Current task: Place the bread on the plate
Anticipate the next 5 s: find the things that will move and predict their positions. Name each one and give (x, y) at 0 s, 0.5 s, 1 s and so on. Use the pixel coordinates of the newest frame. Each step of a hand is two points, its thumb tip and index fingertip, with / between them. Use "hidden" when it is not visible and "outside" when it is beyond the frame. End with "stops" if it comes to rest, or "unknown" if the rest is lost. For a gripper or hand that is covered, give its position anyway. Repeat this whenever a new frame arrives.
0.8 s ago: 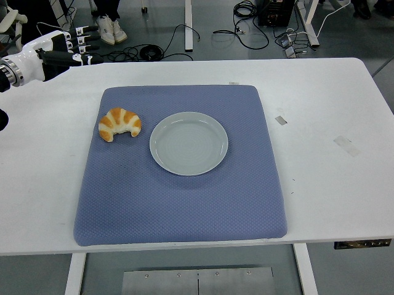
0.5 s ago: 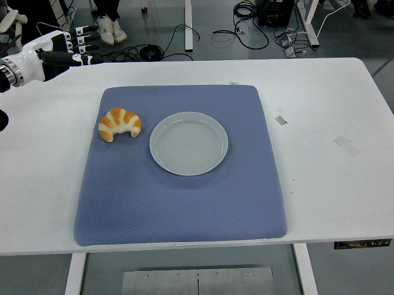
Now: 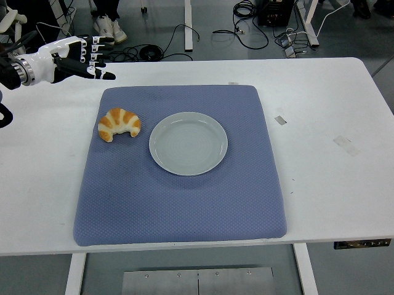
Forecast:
croissant bread: (120, 124) (120, 124) (120, 124) (120, 124) (120, 124) (120, 124) (120, 125) (120, 124) (128, 106) (160, 94) (180, 113)
black and white robot hand: (115, 77)/(114, 40) (118, 93)/(123, 53) (116, 110)/(126, 70) (114, 121)/(125, 83) (116, 127)/(127, 90) (121, 134)/(133, 97) (126, 135)/(138, 106) (128, 124)/(137, 110) (136, 104)/(145, 91) (167, 91)/(175, 76) (188, 111)/(198, 97)

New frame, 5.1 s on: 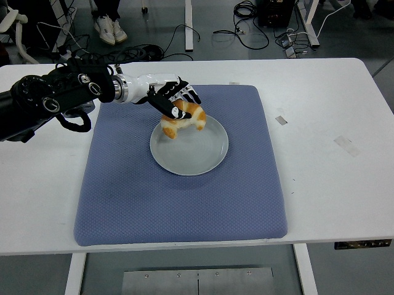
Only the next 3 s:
croissant bread: (183, 118) (184, 123) (187, 128) (190, 130) stops
black and white robot hand: (191, 116)/(201, 103) (191, 122)/(202, 106) (187, 111)/(196, 80) (177, 94)/(182, 54) (163, 79)/(168, 38) (159, 63)/(163, 20) (159, 54)/(163, 9)

